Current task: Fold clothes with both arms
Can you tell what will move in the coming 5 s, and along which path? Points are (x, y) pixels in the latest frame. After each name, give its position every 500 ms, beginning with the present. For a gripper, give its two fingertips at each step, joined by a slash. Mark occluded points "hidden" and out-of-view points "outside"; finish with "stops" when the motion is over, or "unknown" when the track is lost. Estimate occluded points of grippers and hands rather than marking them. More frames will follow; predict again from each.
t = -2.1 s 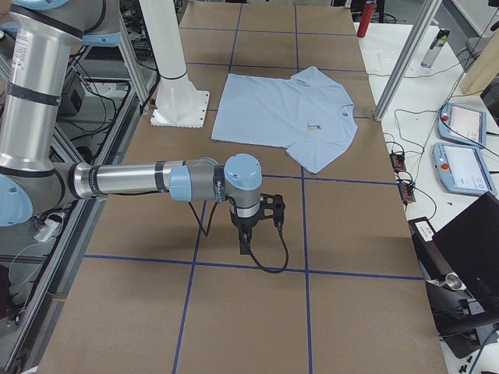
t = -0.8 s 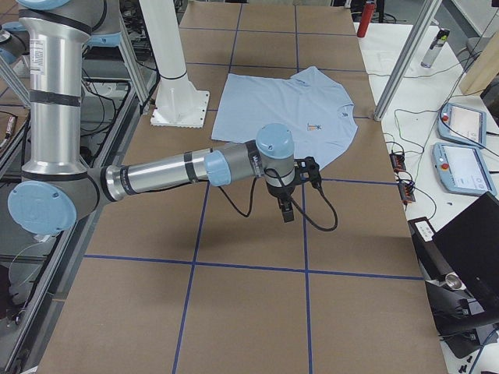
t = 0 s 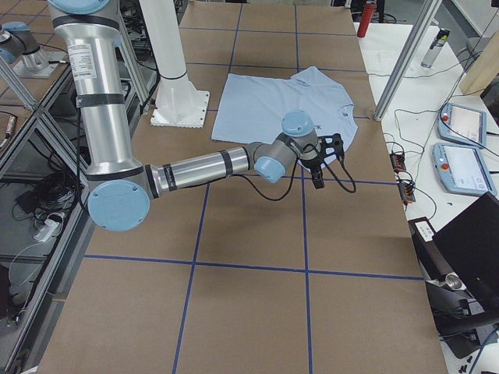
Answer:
robot's right gripper: (318, 164)/(322, 186) (318, 155)/(319, 172) (315, 164)/(316, 174) (314, 168)/(315, 177) (315, 169)/(315, 170) (323, 154)/(323, 154) (321, 134)/(321, 134) (321, 127)/(321, 127) (323, 123)/(323, 123) (321, 121)/(321, 121) (319, 119)/(319, 119)

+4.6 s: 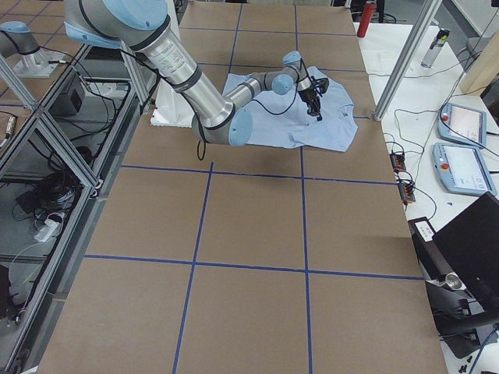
robot's left gripper: outside outside outside (313, 9)/(307, 15) (319, 35)/(316, 41) (318, 53)/(318, 57) (318, 62)/(317, 65) (314, 66)/(314, 69) stops
robot's right gripper: (320, 121)/(320, 121) (320, 117)/(319, 118) (327, 102)/(326, 113) (335, 112)/(340, 127) (338, 141)/(348, 160) (337, 157)/(348, 177) stops

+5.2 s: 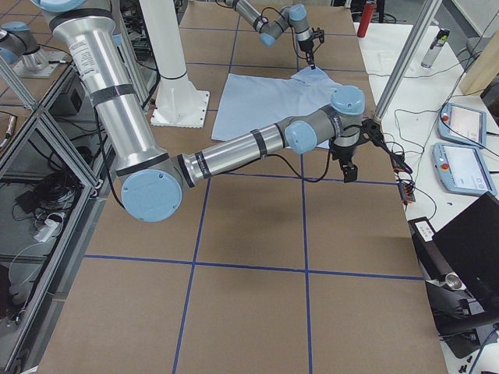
robot's left gripper: (313, 72)/(313, 72) (312, 85)/(312, 85) (312, 90)/(312, 90) (309, 83)/(309, 88) (296, 66)/(294, 73) (275, 61)/(273, 66) (256, 66)/(256, 70) (245, 68)/(245, 73) (237, 72)/(236, 76) (234, 74)/(233, 78) (232, 75)/(231, 78)
robot's right gripper: (336, 160)/(347, 181) (336, 161)/(347, 181) (335, 161)/(346, 181) (329, 148)/(337, 169) (296, 127)/(296, 145) (259, 119)/(253, 136) (233, 118)/(225, 132) (228, 118)/(219, 132) stops

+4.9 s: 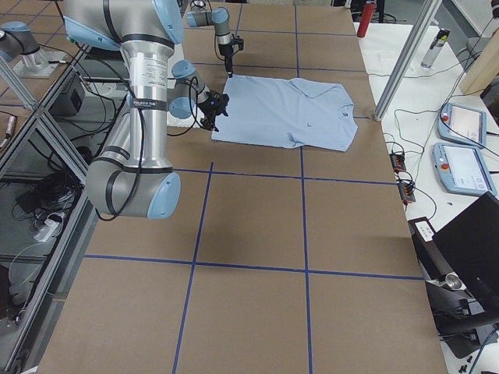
robot's right gripper: (227, 117)/(218, 131) (226, 117)/(217, 131) (224, 117)/(216, 131) (219, 121)/(211, 131) (216, 129)/(208, 137) (216, 132)/(209, 139) (216, 134)/(211, 139) stops

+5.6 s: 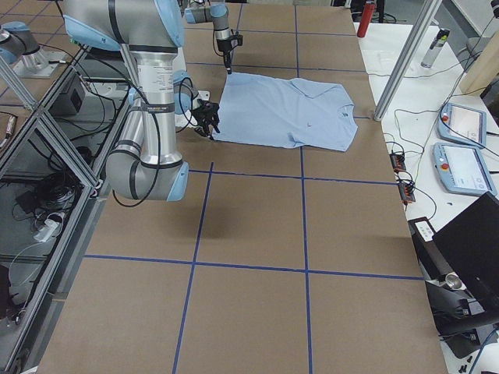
light blue t-shirt: (284, 113) (284, 113) (284, 112) (284, 112) (280, 111) (275, 109) (274, 109) (280, 112) (286, 115) stops
robot's left gripper: (230, 75)/(230, 75) (230, 75)/(230, 75) (230, 75)/(230, 75) (230, 74)/(230, 74) (220, 54)/(220, 54) (218, 37)/(218, 37) (248, 42)/(247, 42) (278, 50)/(278, 50) (298, 65)/(298, 65) (305, 74)/(305, 74) (306, 75)/(306, 76)
robot's right gripper: (219, 134)/(213, 140) (217, 134)/(212, 140) (215, 137)/(214, 139) (217, 135)/(217, 135) (209, 115)/(208, 115) (214, 101)/(213, 102) (243, 95)/(243, 95) (279, 104)/(279, 104) (302, 119)/(302, 119) (312, 132)/(312, 132) (313, 134)/(313, 135)

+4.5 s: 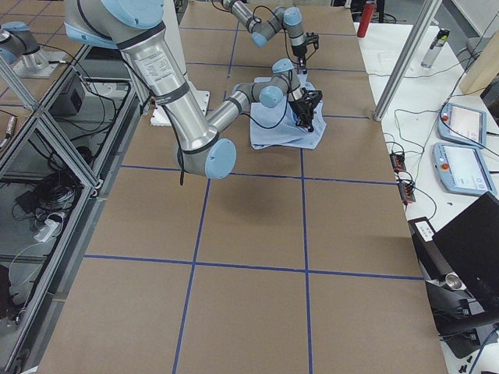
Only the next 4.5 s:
robot's left gripper: (305, 74)/(305, 74) (306, 75)/(306, 76) (307, 75)/(307, 75) (307, 73)/(307, 75) (301, 66)/(300, 74) (276, 67)/(274, 74) (263, 74)/(262, 80) (260, 79)/(259, 82) stops

